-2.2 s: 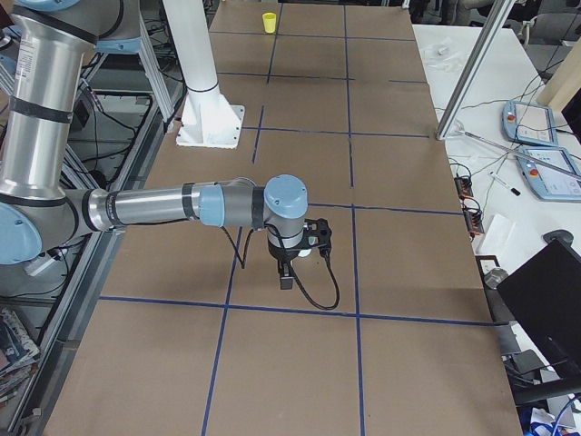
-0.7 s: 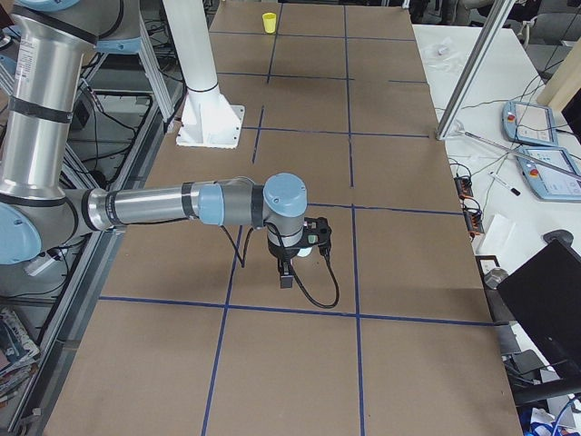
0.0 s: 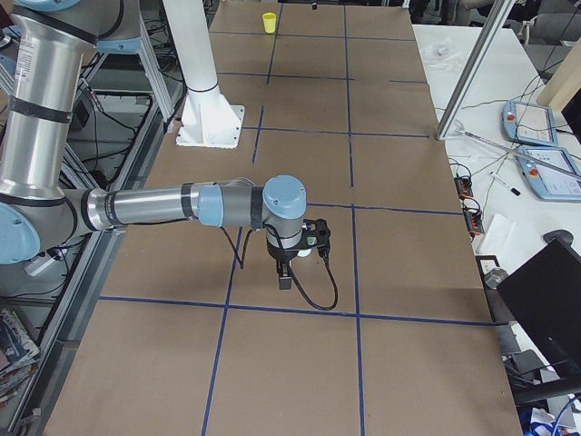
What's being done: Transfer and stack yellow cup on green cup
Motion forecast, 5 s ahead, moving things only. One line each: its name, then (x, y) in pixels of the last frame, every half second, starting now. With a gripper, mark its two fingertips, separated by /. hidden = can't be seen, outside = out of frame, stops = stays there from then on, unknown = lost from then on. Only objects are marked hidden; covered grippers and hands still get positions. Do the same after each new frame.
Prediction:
yellow cup: (270, 23) (270, 23) (270, 23) (270, 23) (270, 23) (270, 23) (270, 23) (270, 21) (271, 19) (275, 15) (284, 9)
robot's left gripper: outside/(313, 10) (295, 13)/(303, 25) (275, 17)/(287, 27) (265, 17)/(280, 21) (264, 20)/(279, 19) (262, 26)/(277, 26) (262, 27)/(276, 27) (263, 21)/(277, 22) (265, 20)/(275, 20) (265, 15)/(276, 16) (276, 8)/(286, 10)

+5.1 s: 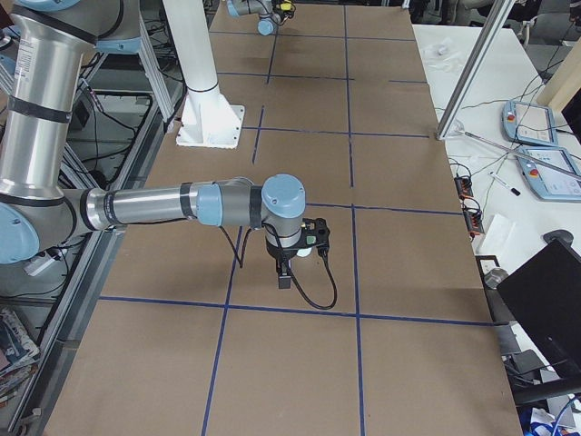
yellow cup: (285, 8) hidden hidden hidden hidden hidden hidden hidden (367, 64) (364, 73) (361, 83)
robot's left gripper: (279, 7)/(289, 9) outside/(307, 2) outside outside outside outside (388, 6)/(385, 12) (377, 43)/(376, 51) (371, 62)/(372, 71) (367, 81)/(369, 91) (364, 88)/(366, 97)
robot's right gripper: (281, 253)/(284, 283) (280, 254)/(282, 284) (280, 255)/(281, 286) (279, 258)/(280, 289) (280, 257)/(281, 288) (285, 242)/(287, 273) (305, 220)/(308, 250) (326, 190)/(331, 218) (340, 158)/(343, 183) (348, 123)/(350, 145) (360, 93)/(360, 111)

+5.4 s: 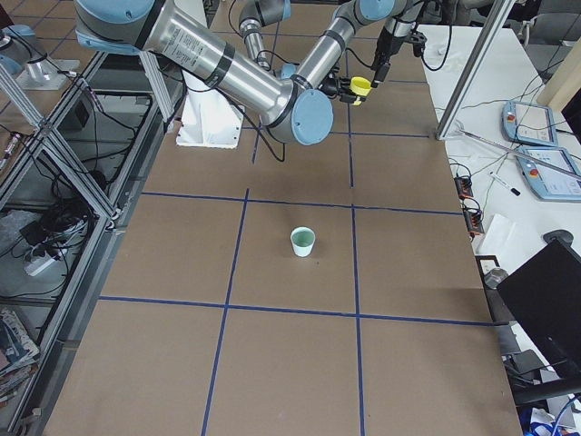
yellow cup: (359, 91) (359, 91) (359, 91) (358, 91) (358, 91) (358, 91) (359, 90) (360, 87) (371, 69) (378, 69) (385, 72)
robot's left gripper: (363, 89)/(365, 98) (363, 89)/(365, 99) (363, 90)/(364, 99) (363, 90)/(364, 99) (363, 90)/(364, 99) (363, 89)/(364, 99) (363, 89)/(364, 99) (361, 88)/(363, 100) (361, 87)/(362, 101) (360, 88)/(361, 103) (366, 77)/(364, 93)
robot's right gripper: (372, 73)/(372, 89) (365, 74)/(366, 89) (364, 80)/(366, 95) (361, 84)/(364, 97) (360, 87)/(362, 99) (360, 92)/(362, 99) (361, 95)/(361, 95) (362, 91)/(362, 92) (372, 73)/(372, 74) (391, 48)/(391, 49) (396, 62)/(396, 63)

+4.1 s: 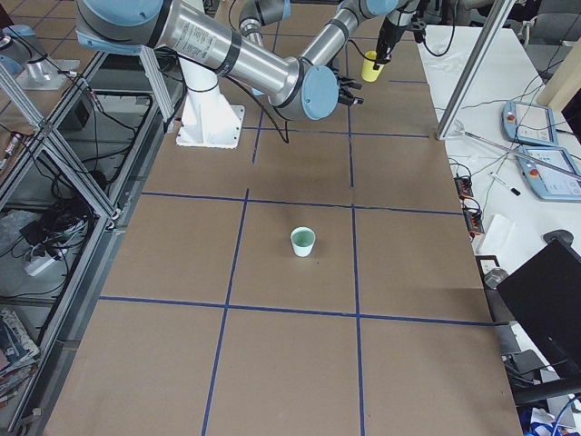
yellow cup: (372, 66) (379, 69) (386, 72) (375, 92) (353, 122) (334, 153) (321, 188) (307, 223) (305, 227) (304, 230) (303, 235)
robot's left gripper: (361, 87)/(362, 101) (360, 88)/(361, 103) (367, 75)/(365, 91) (378, 63)/(375, 78) (375, 58)/(373, 71) (357, 49)/(356, 61) (344, 46)/(346, 57) stops
robot's right gripper: (374, 70)/(374, 70) (392, 48)/(392, 49) (395, 65)/(395, 66) (376, 97)/(376, 98) (354, 126)/(354, 127) (336, 161)/(337, 162) (316, 211)/(317, 212) (311, 232)/(312, 233) (309, 232)/(309, 232) (309, 233)/(309, 234) (306, 226)/(311, 240)

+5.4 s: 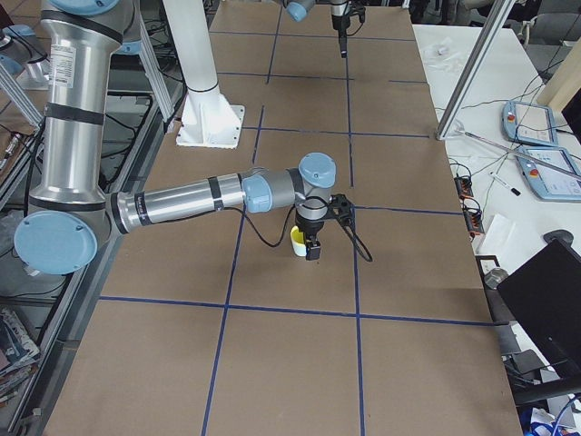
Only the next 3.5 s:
robot's left gripper: (342, 46)/(342, 57) (342, 34)/(338, 44) (337, 7)/(331, 15) outside/(317, 3) outside outside stops
robot's right gripper: (302, 233)/(309, 258) (282, 261)/(286, 290) (276, 264)/(278, 294) stops

